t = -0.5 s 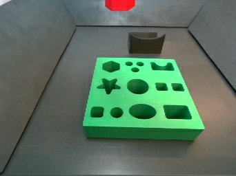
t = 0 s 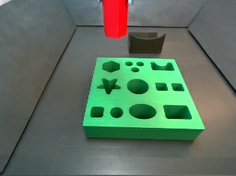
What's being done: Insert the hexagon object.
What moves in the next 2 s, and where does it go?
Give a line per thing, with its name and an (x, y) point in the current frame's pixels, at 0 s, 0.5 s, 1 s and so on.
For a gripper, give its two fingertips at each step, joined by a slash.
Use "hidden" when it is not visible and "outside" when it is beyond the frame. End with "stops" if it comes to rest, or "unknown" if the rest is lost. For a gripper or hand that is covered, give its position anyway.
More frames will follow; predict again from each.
red hexagonal peg: (115, 12) (113, 34) (114, 44) (111, 49) (112, 52)
robot gripper: (101, 1)/(129, 4) (101, 29)/(124, 36) (104, 39)/(123, 46) (101, 44)/(121, 51) (102, 47)/(122, 55)

